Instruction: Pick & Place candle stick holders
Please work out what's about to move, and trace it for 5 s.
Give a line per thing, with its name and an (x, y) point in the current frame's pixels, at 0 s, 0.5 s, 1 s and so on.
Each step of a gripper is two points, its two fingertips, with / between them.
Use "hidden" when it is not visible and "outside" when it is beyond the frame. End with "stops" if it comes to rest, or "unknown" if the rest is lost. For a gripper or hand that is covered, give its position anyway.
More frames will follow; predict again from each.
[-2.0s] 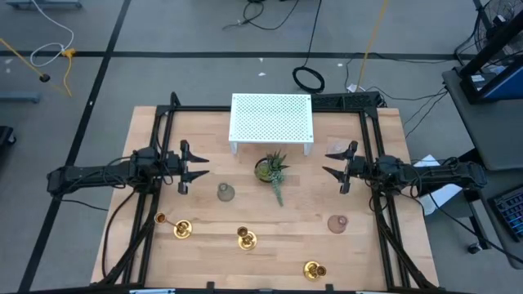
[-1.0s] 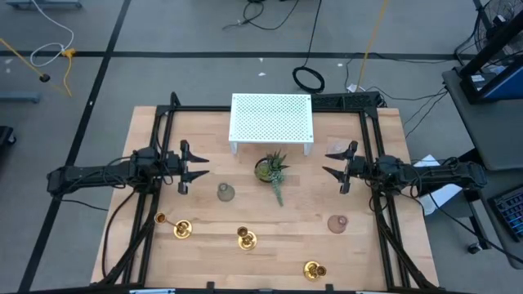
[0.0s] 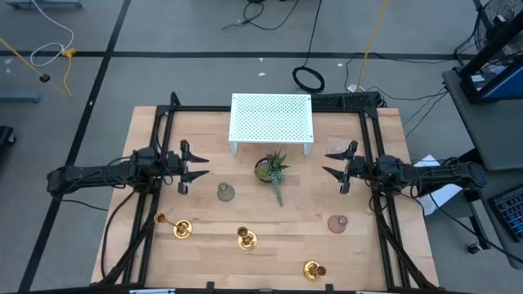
robot's left gripper: (210, 162)/(209, 171) (210, 162)/(209, 171) (210, 162)/(209, 171) (210, 162)/(209, 171) (210, 162)/(209, 171) (210, 162)/(209, 171) (210, 162)/(209, 172) (210, 162)/(209, 171) (210, 162)/(209, 170) (214, 169)/(213, 177) (218, 181)/(217, 190)

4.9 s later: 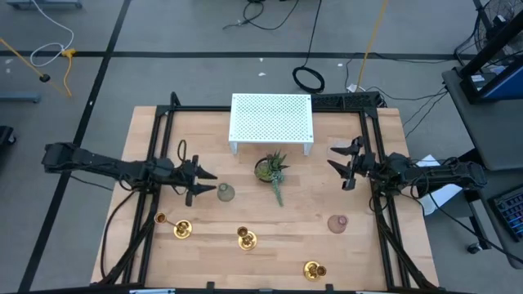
green glass candle holder: (226, 192) (226, 192) (226, 192) (226, 192) (226, 192) (227, 190) (236, 183) (249, 156) (247, 128) (244, 120) (241, 111)
robot's left gripper: (217, 180)/(216, 188) (219, 178)/(219, 192) (222, 181)/(222, 196) (230, 183)/(230, 198) (231, 185)/(231, 194) (233, 184)/(234, 191) (245, 178)/(246, 185) (258, 149)/(259, 157) (253, 117)/(257, 125) (245, 107)/(250, 113) (244, 102)/(249, 108)
robot's right gripper: (328, 161)/(330, 150) (327, 161)/(329, 151) (323, 161)/(325, 151) (328, 143)/(335, 136) stops

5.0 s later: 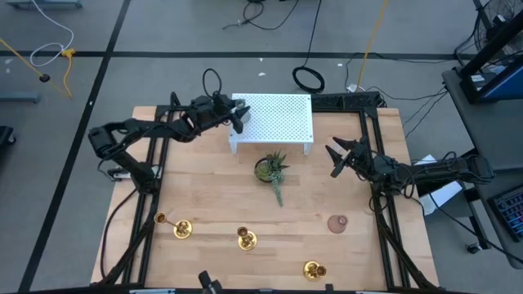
robot's left gripper: (244, 102)/(249, 108) (245, 98)/(249, 105) (245, 93)/(251, 102) (244, 90)/(249, 99) (246, 88)/(251, 98) (234, 85)/(239, 96) (218, 91)/(223, 103) (223, 101)/(226, 114) (224, 102)/(227, 116) stops
robot's right gripper: (326, 146)/(332, 139) (326, 146)/(333, 139) (326, 146)/(332, 139) (326, 146)/(332, 139) (326, 146)/(332, 139) (327, 145)/(337, 135) (333, 144)/(345, 138) (333, 145)/(344, 140) (337, 143)/(346, 140) (340, 141)/(345, 140) (337, 134)/(342, 132)

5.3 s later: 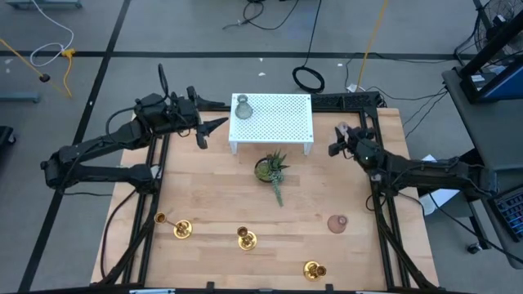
clear glass candle holder: (338, 134) (330, 117) (300, 106) (278, 102) (272, 104) (271, 107) (271, 109) stops
robot's right gripper: (336, 126)/(342, 124) (329, 111)/(335, 107) (296, 101)/(302, 97) (273, 97)/(278, 94) (268, 98)/(273, 95) (267, 103)/(271, 99) (267, 103)/(273, 98) (264, 105)/(272, 97) (270, 99)/(279, 90) (279, 146)/(284, 132) (314, 196)/(315, 181)

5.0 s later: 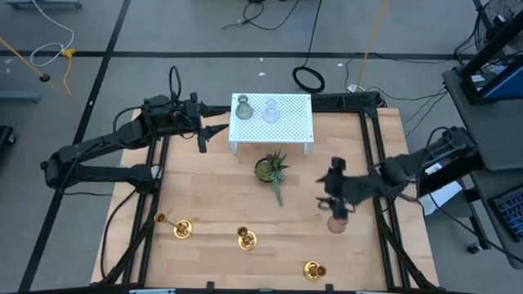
pink glass candle holder: (337, 224) (337, 224) (336, 224) (336, 223) (335, 220) (335, 220) (335, 219) (334, 215) (333, 209) (332, 200) (330, 184)
robot's right gripper: (316, 199)/(316, 184) (338, 221)/(336, 206) (341, 234)/(336, 221) (340, 232)/(334, 218) (337, 224)/(333, 211) (336, 227)/(331, 214) (334, 222)/(331, 209) (331, 214)/(330, 202) (330, 207)/(330, 195) (328, 199)/(329, 193) (323, 183)/(324, 177)

